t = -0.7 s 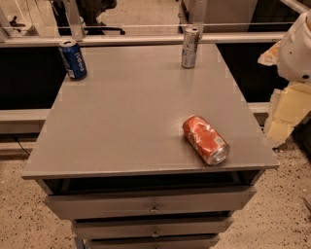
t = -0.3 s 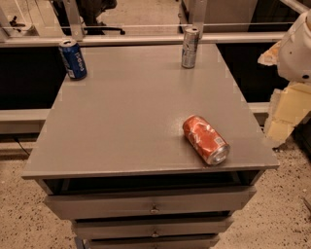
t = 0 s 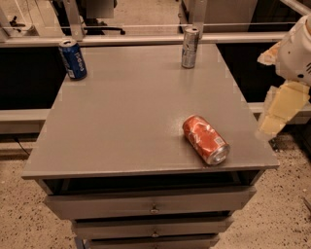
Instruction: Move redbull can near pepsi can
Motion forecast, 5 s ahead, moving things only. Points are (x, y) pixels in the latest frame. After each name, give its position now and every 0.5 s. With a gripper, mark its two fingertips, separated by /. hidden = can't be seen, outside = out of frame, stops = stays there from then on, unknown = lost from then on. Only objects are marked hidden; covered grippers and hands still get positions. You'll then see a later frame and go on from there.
silver Red Bull can: (190, 47) (190, 47) (190, 47) (190, 47) (190, 47) (190, 47) (190, 47) (190, 47) (192, 46) (194, 42) (193, 34)
robot gripper with yellow fingers: (261, 137)/(259, 59) (242, 106)/(254, 44) (229, 89)/(248, 36) (219, 78)/(242, 31) (209, 67)/(236, 27) (195, 62)/(225, 29) (182, 56)/(214, 31) (178, 52)/(203, 34) (181, 46)/(196, 35) (183, 38)/(193, 32) (182, 29)/(192, 24)

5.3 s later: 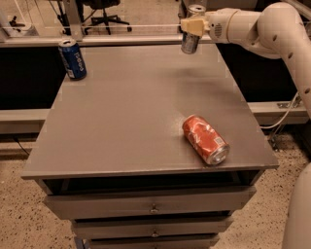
silver Red Bull can: (193, 29) (167, 34) (144, 40) (122, 46) (100, 53) (95, 56) (92, 57) stops
robot gripper with yellow fingers: (182, 24)/(192, 19) (156, 30)/(165, 23) (132, 37)/(142, 29) (109, 44)/(119, 35) (86, 51)/(97, 41) (81, 52)/(93, 44) (78, 55)/(90, 46) (75, 60)/(94, 42) (73, 68)/(106, 36) (89, 62)/(122, 30) (118, 52)/(152, 18)

